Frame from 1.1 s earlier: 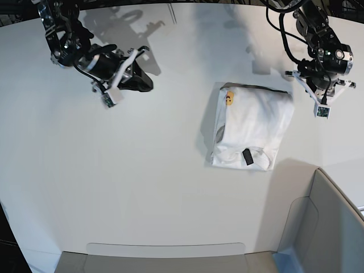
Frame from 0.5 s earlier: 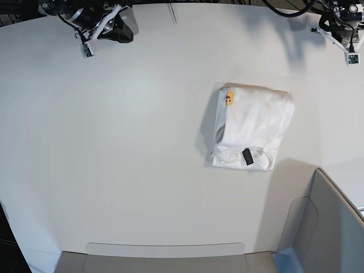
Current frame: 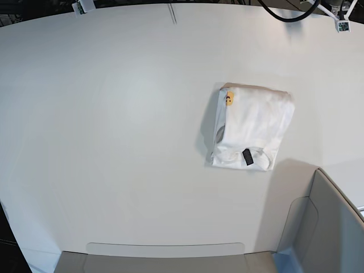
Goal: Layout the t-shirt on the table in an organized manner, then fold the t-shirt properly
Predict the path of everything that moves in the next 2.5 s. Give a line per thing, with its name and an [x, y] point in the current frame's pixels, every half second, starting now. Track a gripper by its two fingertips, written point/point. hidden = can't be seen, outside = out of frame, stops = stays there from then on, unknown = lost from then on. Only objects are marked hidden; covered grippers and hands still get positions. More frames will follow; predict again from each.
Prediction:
robot's left gripper: [331, 11]/[330, 11] outside outside outside outside outside
robot's right gripper: [122, 1]/[122, 1] outside outside outside outside outside

